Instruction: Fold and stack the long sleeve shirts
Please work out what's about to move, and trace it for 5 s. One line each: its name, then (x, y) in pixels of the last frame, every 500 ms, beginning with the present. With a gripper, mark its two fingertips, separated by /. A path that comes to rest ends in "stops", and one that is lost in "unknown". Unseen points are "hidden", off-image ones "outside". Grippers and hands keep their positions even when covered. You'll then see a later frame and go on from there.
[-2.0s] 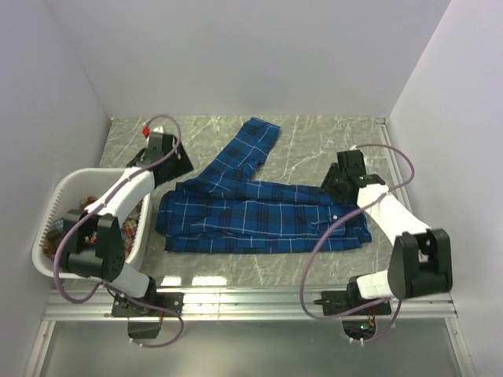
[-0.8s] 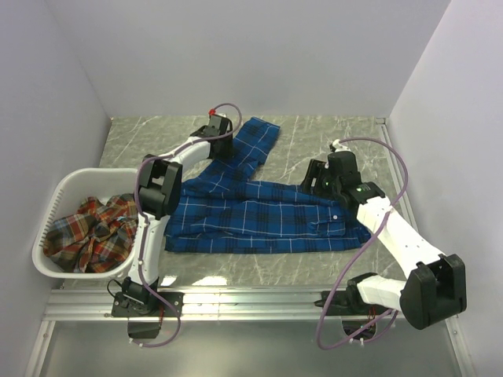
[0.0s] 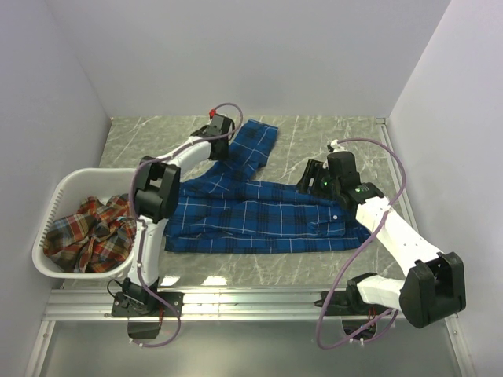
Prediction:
blue plaid long sleeve shirt: (255, 207) (255, 213) (258, 215) (258, 215) (258, 215) (258, 215) (258, 215) (258, 215) stops
robot's left gripper: (222, 158)/(222, 158) (229, 153)/(229, 153) (205, 223)/(222, 224) (197, 190)/(215, 183) (197, 183)/(214, 176) (197, 180)/(213, 174) (205, 174)/(211, 172) (227, 154)/(227, 154) (244, 178)/(244, 178) (246, 182)/(246, 182) (226, 174)/(242, 187)
robot's right gripper: (297, 186)/(315, 190) (298, 182)/(315, 186) (295, 184)/(312, 186) (291, 188)/(308, 189) (291, 189)/(307, 190) (289, 191)/(306, 192) (289, 191)/(305, 192) (287, 182)/(303, 182) (265, 177)/(278, 167) (251, 192)/(259, 181) (261, 216)/(261, 216)

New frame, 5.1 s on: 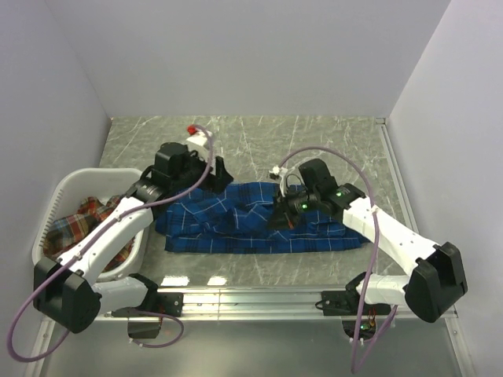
robot's left gripper: (213, 169)/(232, 178) (191, 182)/(212, 177) (177, 191)/(197, 182) (179, 200)/(199, 191) (178, 208)/(197, 198) (178, 209)/(194, 198) (180, 208)/(195, 196) (183, 204)/(195, 194) (186, 197)/(196, 189) stops
robot's right gripper: (266, 227)/(266, 227) (280, 218)/(297, 214) (347, 194)/(360, 208) (348, 186)/(356, 200) (347, 191)/(347, 191) (357, 187)/(357, 187) (352, 186)/(355, 194) (349, 187)/(352, 193) (347, 188)/(350, 194) (347, 189)/(349, 195) (345, 193)/(349, 200)

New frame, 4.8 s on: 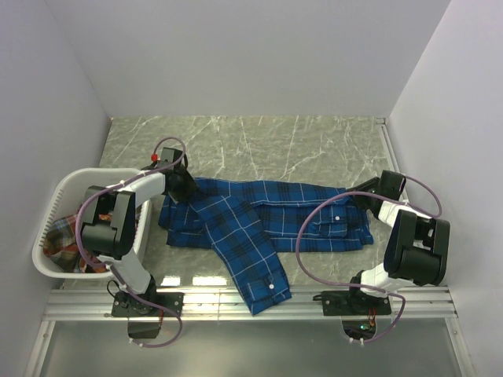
blue plaid long sleeve shirt: (262, 225) (262, 225) (261, 224) (260, 221) (258, 218) (255, 215) (255, 215) (255, 216) (253, 218) (251, 220) (251, 221)
robot's left gripper: (187, 199)/(197, 192) (188, 199)/(195, 194) (191, 197)/(191, 197) (190, 180)/(190, 180) (187, 172)/(187, 172) (184, 178)/(190, 174) (185, 162)/(202, 152) (198, 186)/(213, 176) (191, 190)/(205, 179) (188, 194)/(203, 183) (186, 197)/(201, 186)
robot's right gripper: (347, 190)/(349, 196) (344, 192)/(349, 199) (346, 198)/(347, 199) (350, 186)/(350, 186) (348, 188)/(348, 188) (346, 190)/(352, 200) (337, 161)/(346, 171) (290, 171)/(297, 180) (336, 179)/(342, 190) (333, 174)/(341, 183) (319, 161)/(329, 168)

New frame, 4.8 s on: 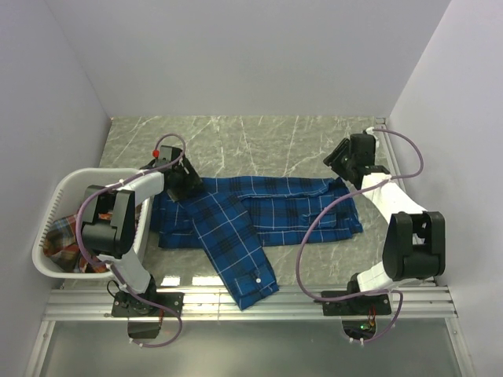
blue plaid long sleeve shirt: (251, 221) (251, 221) (251, 221) (251, 221) (251, 221) (249, 211) (248, 198) stops
robot's left gripper: (186, 197)/(202, 186) (186, 197)/(201, 186) (186, 197)/(202, 186) (176, 173)/(199, 163) (161, 178)/(186, 170) (154, 176)/(179, 167) (148, 176)/(173, 166) stops
robot's right gripper: (325, 160)/(334, 168) (297, 175)/(305, 183) (334, 185)/(340, 195) (276, 194)/(288, 190) (256, 259)/(261, 247) (248, 248)/(254, 237) (247, 221)/(255, 211) (257, 240)/(263, 228) (251, 254)/(255, 240) (251, 249)/(251, 249) (249, 235)/(249, 235)

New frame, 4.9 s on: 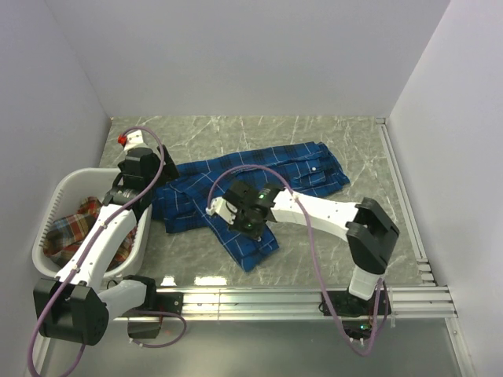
robot's left gripper: (149, 177)/(173, 167) (160, 180)/(184, 172) (183, 191)/(205, 186) (184, 187)/(206, 181) (181, 187)/(204, 181) (181, 186)/(203, 180) (190, 176)/(212, 169) (213, 185)/(231, 178) (207, 189)/(226, 179) (202, 186)/(218, 178) (202, 190)/(212, 184)
robot's right gripper: (250, 237)/(250, 237) (262, 183)/(262, 183) (289, 157)/(289, 157) (304, 154)/(304, 154) (309, 150)/(309, 150) (313, 152)/(313, 152) (305, 146)/(317, 153) (282, 148)/(289, 156) (302, 157)/(309, 166) (244, 163)/(250, 167) (231, 201)/(236, 205)

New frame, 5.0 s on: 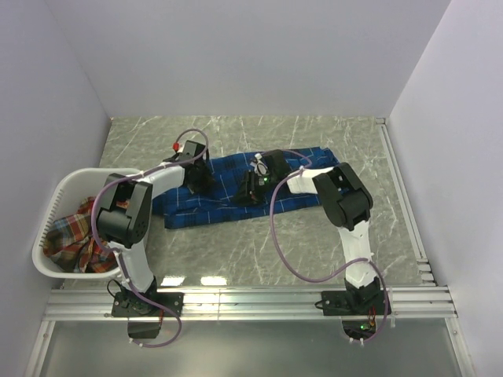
blue plaid long sleeve shirt: (247, 186) (247, 185) (247, 185) (248, 185) (252, 181) (253, 182) (252, 185) (252, 188) (246, 189) (240, 189) (235, 189)
robot's left gripper: (202, 189)/(211, 184) (201, 188)/(214, 179) (193, 180)/(210, 170) (191, 200)/(209, 189) (195, 185)/(213, 175) (199, 157)/(219, 150) (197, 149)/(219, 139) (214, 187)/(236, 178) (215, 168)/(236, 161) (204, 154)/(226, 147) (211, 186)/(234, 180)
robot's right gripper: (232, 202)/(238, 205) (265, 198)/(272, 202) (283, 164)/(294, 165) (276, 175)/(291, 174) (279, 197)/(291, 195) (243, 227)/(254, 222) (263, 196)/(276, 192) (284, 215)/(297, 212) (248, 233)/(259, 228) (249, 205)/(261, 202) (278, 204)/(288, 208)

